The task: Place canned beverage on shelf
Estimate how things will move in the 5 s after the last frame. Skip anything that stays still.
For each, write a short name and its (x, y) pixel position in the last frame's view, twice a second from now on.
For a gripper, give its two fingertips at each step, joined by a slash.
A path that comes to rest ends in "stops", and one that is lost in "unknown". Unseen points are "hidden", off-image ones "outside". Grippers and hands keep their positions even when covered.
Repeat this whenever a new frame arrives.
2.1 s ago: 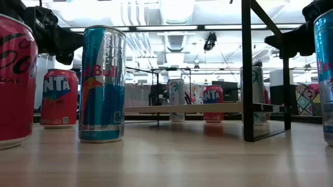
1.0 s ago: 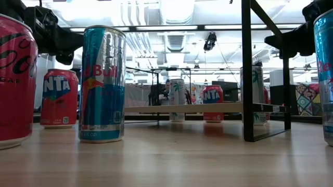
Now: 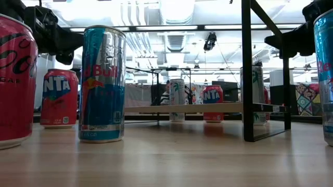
robot's left gripper: (90, 39)/(90, 39) (83, 11)/(83, 11) (83, 11)/(83, 11) outside outside (88, 15)/(88, 15) (62, 27)/(62, 27) (46, 35)/(46, 35) (47, 49)/(35, 40) (65, 62)/(46, 55) (69, 64)/(55, 61)
robot's right gripper: (265, 51)/(265, 51) (264, 45)/(264, 45) (263, 16)/(263, 16) (262, 9)/(262, 9) (249, 1)/(249, 1) (244, 1)/(244, 1) outside stops

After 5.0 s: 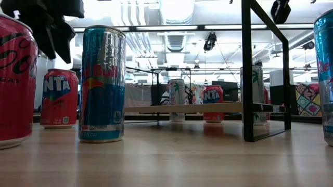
red Fanta can: (59, 99) (59, 99) (59, 99) (59, 99) (59, 99) (64, 89) (88, 61) (113, 36) (129, 45) (140, 56) (149, 64)
robot's left gripper: (69, 64)/(55, 61) (71, 67)/(57, 64) (72, 72)/(57, 72) (71, 80)/(56, 84) (70, 82)/(57, 86) (75, 72)/(62, 73) (100, 34)/(88, 29) (120, 25)/(104, 23) (138, 31)/(121, 32) (151, 36)/(134, 38) (159, 54)/(142, 56)

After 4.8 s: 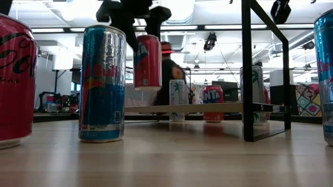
red Fanta can: (147, 63) (153, 67) (155, 69) (154, 71) (152, 73) (151, 77) stops
robot's left gripper: (157, 49)/(139, 52) (163, 54)/(146, 55) (162, 55)/(146, 55) (161, 56)/(145, 57) (160, 58)/(144, 59) (158, 64)/(142, 65) (159, 64)/(141, 67) (160, 64)/(141, 66) stops

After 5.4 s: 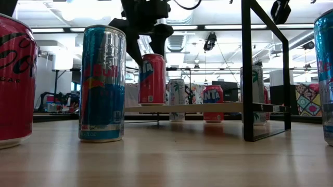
robot's left gripper: (161, 61)/(142, 64) (154, 42)/(139, 41) (149, 14)/(149, 14) (144, 9)/(143, 9) (137, 36)/(137, 36) (141, 38)/(141, 38) (140, 48)/(140, 48) (139, 57)/(139, 57) (143, 64)/(143, 64) (145, 65)/(145, 65) (148, 64)/(148, 64)
robot's right gripper: outside outside outside (237, 3)/(237, 3) (219, 18)/(219, 18) (214, 17)/(214, 17) stops

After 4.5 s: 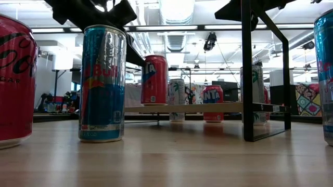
red Fanta can: (155, 81) (157, 81) (157, 81) (157, 81) (158, 81) (159, 82) stops
robot's left gripper: (145, 65)/(145, 65) (148, 64)/(148, 64) (147, 64)/(147, 64) (148, 66)/(148, 66) (148, 67)/(148, 67) (149, 67)/(149, 67) (148, 68)/(148, 68) (147, 69)/(147, 69) (152, 71)/(152, 71) stops

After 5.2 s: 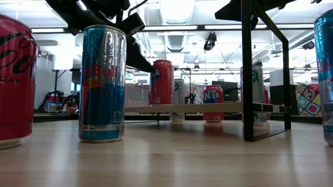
robot's left gripper: (154, 70)/(154, 70) (152, 71)/(152, 71) (146, 77)/(146, 77) (152, 76)/(152, 76) (154, 74)/(154, 74) (156, 71)/(156, 71) (157, 69)/(157, 69) (155, 76)/(155, 76) (157, 76)/(157, 76) (158, 73)/(158, 73) (160, 76)/(160, 76)

